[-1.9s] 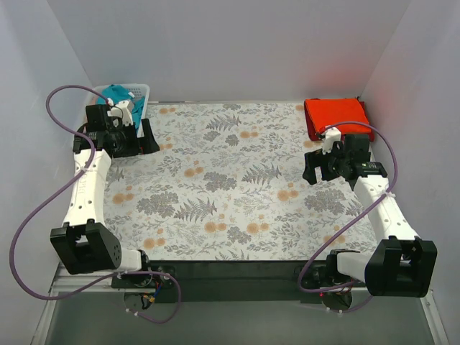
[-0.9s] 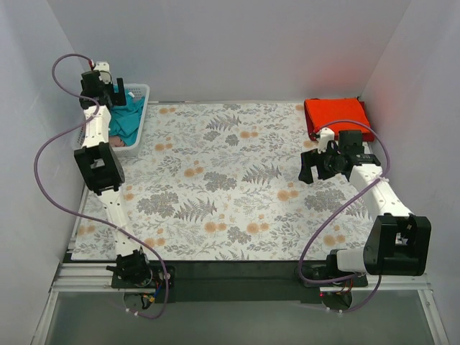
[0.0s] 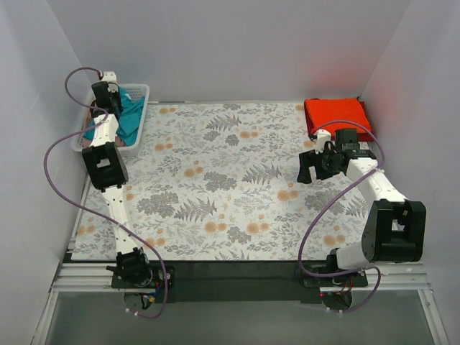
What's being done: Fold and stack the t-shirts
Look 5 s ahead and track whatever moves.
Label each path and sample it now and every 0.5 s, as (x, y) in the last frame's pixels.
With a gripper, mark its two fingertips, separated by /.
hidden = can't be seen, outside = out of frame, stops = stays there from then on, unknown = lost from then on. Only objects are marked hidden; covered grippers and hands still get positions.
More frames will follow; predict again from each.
teal t-shirt: (119, 117) (111, 95) (111, 47) (203, 78) (236, 177) (239, 193) (241, 193) (243, 193) (246, 194) (249, 196) (239, 192)
robot's left gripper: (110, 105)/(116, 104) (99, 73)/(103, 73) outside (178, 25)/(182, 27) (145, 136)/(159, 136) (205, 187)/(216, 200) (215, 199)/(223, 213) (180, 181)/(180, 182) (222, 190)/(227, 207) (228, 202)/(230, 206) (182, 187)/(183, 188)
robot's right gripper: (299, 179)/(317, 173) (297, 179)/(315, 174) (298, 178)/(315, 171) (301, 175)/(319, 169) (302, 178)/(319, 171) (296, 188)/(308, 183) (296, 182)/(307, 178) (311, 182)/(314, 181) (313, 187)/(321, 183) (313, 186)/(321, 183) (318, 185)/(321, 184)

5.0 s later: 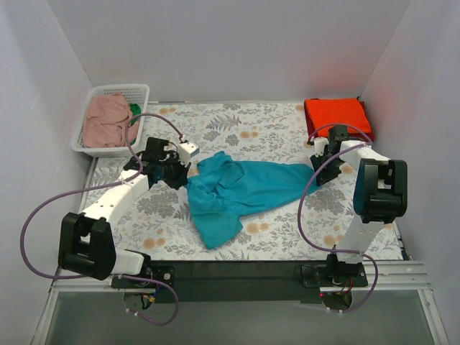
teal t-shirt: (239, 192) (238, 195) (238, 196) (226, 177) (224, 173) (224, 172) (224, 172) (225, 171) (229, 168) (239, 162) (235, 147)
robot's left gripper: (188, 182)/(189, 183) (162, 185)/(175, 195) (188, 200)/(194, 207) (177, 173)/(184, 177) (173, 177)/(184, 188) (172, 192)/(184, 203) (174, 199)/(185, 211) (182, 210)/(189, 226) (187, 219)/(188, 222) (191, 166)/(192, 167) (140, 103)/(143, 103)
robot's right gripper: (319, 185)/(322, 184) (317, 188)/(326, 182) (315, 191)/(318, 190) (306, 181)/(309, 180) (306, 172)/(310, 167) (298, 185)/(301, 179) (301, 180)/(301, 180) (302, 185)/(302, 185) (303, 187)/(303, 187) (317, 152)/(317, 152) (352, 91)/(352, 91)

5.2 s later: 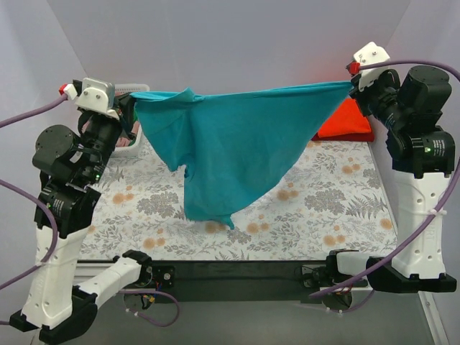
teal t-shirt: (234, 140) (239, 127) (241, 66) (233, 109) (230, 153) (227, 171) (227, 174) (228, 176) (228, 180) (228, 185) (228, 185)
robot's left gripper: (132, 92)/(135, 93) (149, 58)/(151, 58) (134, 9)/(136, 10) (169, 164)/(170, 165) (167, 205)/(167, 206) (165, 224)/(168, 237) (166, 185)/(175, 191) (164, 196)/(172, 200) (159, 194)/(168, 199) (168, 131)/(179, 133) (169, 128)/(180, 127)
robot's right gripper: (355, 82)/(355, 82) (327, 58)/(327, 58) (333, 20)/(333, 20) (302, 131)/(302, 131) (306, 180)/(306, 180) (310, 215)/(313, 202) (301, 188)/(303, 183) (299, 204)/(300, 201) (296, 211)/(298, 204) (286, 133)/(293, 128) (287, 127)/(295, 123)

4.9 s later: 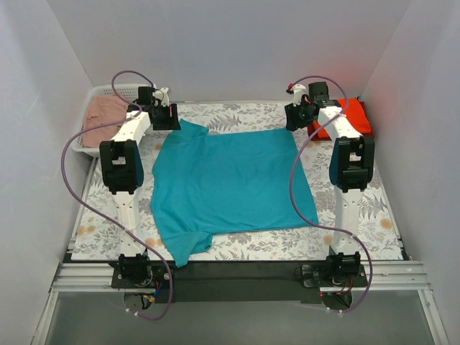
teal t-shirt: (228, 185) (228, 185) (228, 185) (228, 185) (228, 185) (228, 185) (229, 188) (231, 192) (231, 195) stops
robot's left gripper: (169, 129)/(180, 129) (171, 127)/(182, 127) (174, 124)/(185, 124) (184, 122)/(186, 123) (184, 125)/(185, 125) (179, 118)/(180, 118) (175, 128)/(176, 129) (175, 151)/(176, 152) (175, 168)/(177, 169) (172, 173)/(173, 173) (173, 180)/(175, 181)
robot's right gripper: (287, 128)/(295, 124) (285, 130)/(294, 126) (284, 129)/(291, 125) (285, 127)/(285, 127) (286, 125)/(286, 125) (287, 124)/(287, 124) (292, 127)/(292, 127) (292, 135)/(292, 135) (294, 139)/(294, 139) (295, 152)/(295, 152) (295, 160)/(297, 158)

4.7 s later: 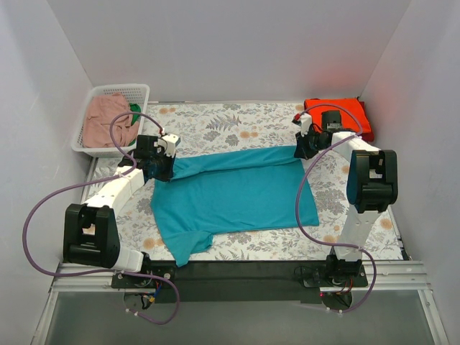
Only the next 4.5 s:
robot's left gripper: (172, 175)/(173, 175) (174, 176)/(183, 182) (188, 166)/(197, 168) (202, 176)/(206, 177) (203, 186)/(209, 190) (176, 174)/(186, 176) (163, 173)/(174, 171) (161, 175)/(173, 172) (191, 166)/(201, 168) (205, 172)/(216, 176)
robot's right gripper: (295, 155)/(295, 155) (297, 158)/(302, 153) (289, 161)/(290, 160) (291, 161)/(293, 160) (292, 162)/(294, 161) (292, 163)/(295, 159) (294, 169)/(297, 164) stops

